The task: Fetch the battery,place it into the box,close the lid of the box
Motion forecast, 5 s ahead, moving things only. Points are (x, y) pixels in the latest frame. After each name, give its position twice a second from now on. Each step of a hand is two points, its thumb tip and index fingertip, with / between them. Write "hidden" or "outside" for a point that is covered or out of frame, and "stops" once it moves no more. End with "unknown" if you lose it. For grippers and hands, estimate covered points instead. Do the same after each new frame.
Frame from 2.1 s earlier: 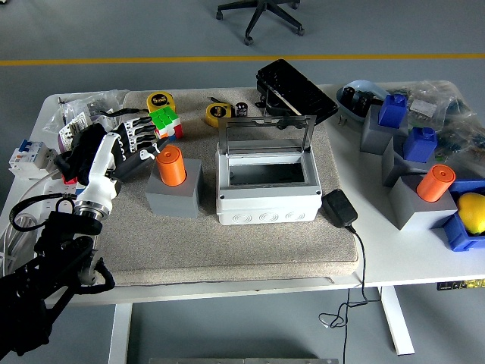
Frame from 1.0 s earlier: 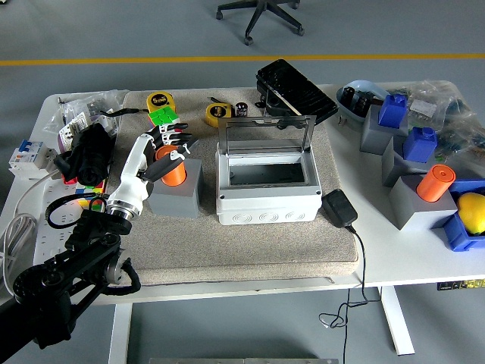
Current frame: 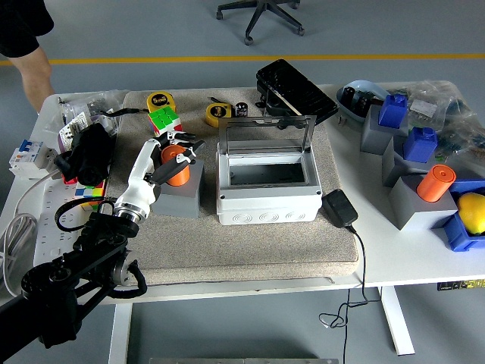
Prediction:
orange cylindrical battery: (177, 167) (175, 167) (176, 168) (177, 167) (179, 167) (181, 163) (200, 158) (254, 167) (266, 166) (269, 160) (252, 174)
five-fingered robot hand: (204, 142)/(196, 137) (201, 140)/(193, 137) (202, 139)/(192, 140) (204, 138)/(191, 144) (206, 137)/(189, 147) (212, 135)/(191, 144) (240, 144)/(217, 141) (303, 179)/(278, 151) (307, 183)/(290, 151) (321, 170)/(296, 143) (325, 170)/(302, 141)
human hand on the left: outside (25, 49)/(23, 58) (76, 49)/(74, 57) (94, 19)/(90, 23) (106, 7)/(102, 4) outside outside outside outside outside outside

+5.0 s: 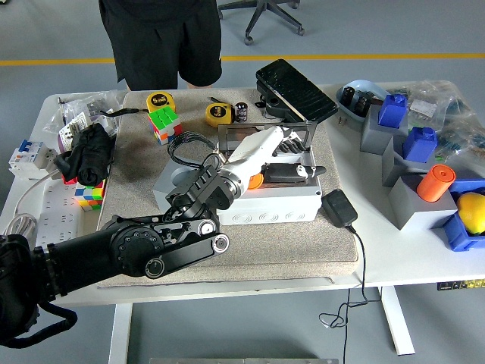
orange cylindrical battery: (252, 174) (253, 174) (252, 174) (254, 174) (262, 172) (273, 176) (275, 179) stops
transparent hinged box lid: (266, 137) (267, 138) (267, 138) (267, 138) (267, 138) (267, 138) (267, 138) (268, 140) (268, 153) (268, 168) (268, 168)
five-fingered robot hand: (325, 170)/(302, 141) (326, 162)/(302, 133) (295, 157)/(273, 136) (274, 173)/(256, 152) (288, 182)/(269, 161) (316, 139)/(300, 125) (309, 125)/(294, 104) (301, 144)/(284, 118) (304, 164)/(284, 140) (294, 163)/(276, 146) (225, 91)/(218, 91)
human hand on the left: outside outside outside outside outside outside outside (96, 2)/(93, 8) (97, 7)/(97, 12) (99, 14)/(102, 17) outside
human hand on the right: outside outside outside outside outside outside outside (219, 7)/(224, 18) (211, 21)/(214, 32) (174, 36)/(176, 47) (72, 24)/(77, 30)

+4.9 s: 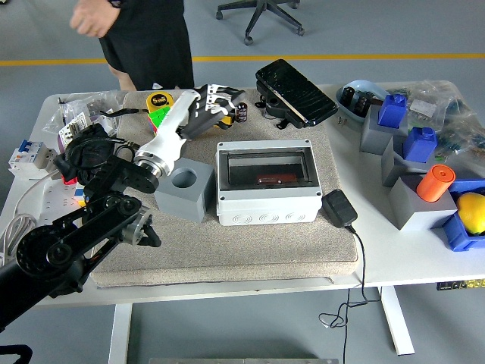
five-fingered robot hand: (245, 93)/(236, 91) (145, 84)/(143, 91) (93, 74)/(97, 85) (72, 69)/(79, 82) (58, 65)/(69, 83) (47, 63)/(60, 81) (40, 61)/(55, 80) (39, 61)/(54, 80) (42, 60)/(57, 79) (44, 61)/(58, 80) (47, 62)/(61, 80)

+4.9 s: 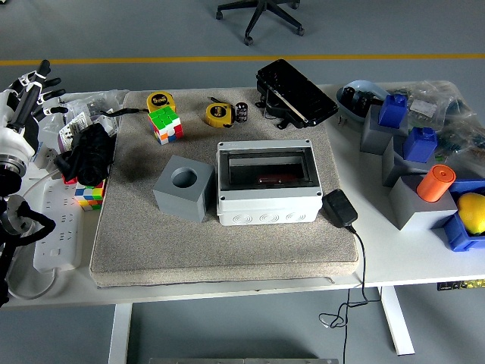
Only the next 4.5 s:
five-fingered robot hand: (46, 61)/(61, 80) (48, 62)/(61, 80) (45, 62)/(60, 81) (44, 61)/(59, 80) (42, 58)/(58, 77) (44, 58)/(60, 77) (47, 60)/(62, 78) (52, 63)/(67, 81) (63, 68)/(75, 85) (66, 71)/(77, 87)

